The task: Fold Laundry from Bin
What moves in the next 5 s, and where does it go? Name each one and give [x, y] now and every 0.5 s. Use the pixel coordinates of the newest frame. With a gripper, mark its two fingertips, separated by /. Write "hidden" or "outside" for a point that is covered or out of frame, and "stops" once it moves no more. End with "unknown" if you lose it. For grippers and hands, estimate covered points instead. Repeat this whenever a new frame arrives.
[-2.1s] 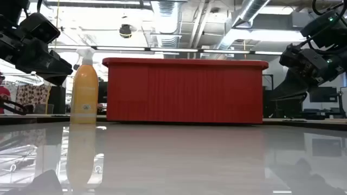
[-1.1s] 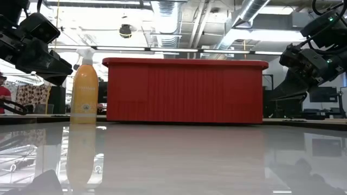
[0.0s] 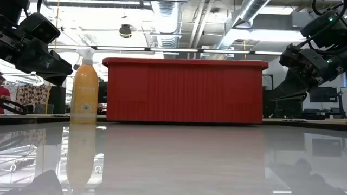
grey-green trousers: hidden hidden hidden hidden hidden hidden hidden hidden hidden [176, 61] [166, 42]
left gripper: [60, 86]/[73, 71] [61, 86]/[74, 71] [84, 58]/[90, 51] [115, 35]/[116, 32] [153, 28]/[155, 23] [177, 55]/[179, 36] [169, 73]/[176, 66] [167, 76]/[171, 74] [170, 62]/[172, 61] [173, 28]/[175, 27] outside
right gripper: [268, 100]/[270, 97] [268, 100]/[270, 97] [261, 88]/[263, 86] [254, 61]/[256, 59] [245, 24]/[247, 22] [230, 40]/[232, 38] [226, 51]/[227, 49] [226, 55]/[228, 53] [225, 50]/[227, 48] [229, 31]/[231, 29] [235, 11]/[236, 9]

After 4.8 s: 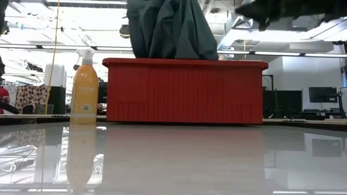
grey-green trousers: [171, 46] [157, 36] [138, 36] [116, 63] [133, 102] stops
left gripper: outside outside outside [22, 21]/[26, 21] outside [126, 49]/[128, 45] [130, 48]/[133, 42] [129, 58]/[132, 54] [129, 64]/[132, 61] [135, 64]/[139, 59] [138, 69]/[142, 67]

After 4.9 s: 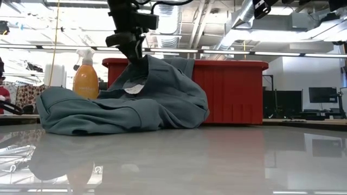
grey-green trousers: [134, 103] [138, 93] [134, 81] [103, 65] [95, 37] [87, 44] [78, 62] [106, 64] [144, 63] [126, 69] [118, 70]
right gripper: outside outside outside outside outside outside [165, 50]/[168, 43] [205, 36]/[208, 31] [256, 20]/[258, 17] [209, 51]/[211, 45] [215, 99]/[219, 94]

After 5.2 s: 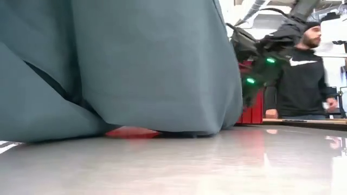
grey-green trousers: [118, 70] [165, 74] [165, 78] [148, 88] [130, 95] [132, 95] [137, 96] [142, 96] [160, 111] [160, 114] [160, 118]
right gripper: [226, 119]/[230, 116] [306, 130]/[310, 127] [266, 71]/[271, 66] [200, 58]/[204, 53] [165, 76]/[169, 71] [186, 81]/[190, 77] [238, 93]/[243, 90] [290, 105]/[296, 103] [330, 79]/[337, 79] [272, 84]/[296, 87] [238, 43]/[253, 42]

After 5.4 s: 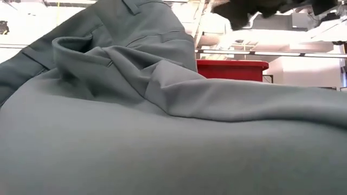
grey-green trousers: [160, 122] [160, 122] [160, 123] [161, 123] [164, 123] [168, 122] [180, 121] [228, 114] [230, 113] [239, 98] [248, 83]
left gripper: outside outside outside outside outside outside outside [136, 11]/[164, 11] [93, 76]/[107, 74] outside outside
right gripper: [211, 11]/[220, 7] [152, 2]/[163, 4] [115, 9]/[130, 15] [119, 15]/[133, 22] [133, 17]/[144, 20] [147, 18]/[155, 19] [158, 19]/[164, 17] outside [317, 15]/[322, 13] outside outside

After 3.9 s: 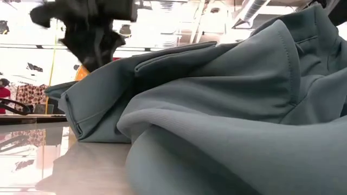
grey-green trousers: [228, 116] [237, 101] [246, 86] [255, 72] [236, 66] [241, 62] [233, 68] [224, 74] [218, 84] [212, 96] [207, 108]
left gripper: [93, 76]/[107, 74] outside outside outside outside outside outside [99, 33]/[103, 30] [89, 45]/[93, 43] [76, 61]/[81, 59] [64, 71]/[71, 65]
right gripper: [317, 15]/[322, 13] outside outside outside outside outside outside outside outside outside [272, 38]/[281, 43]

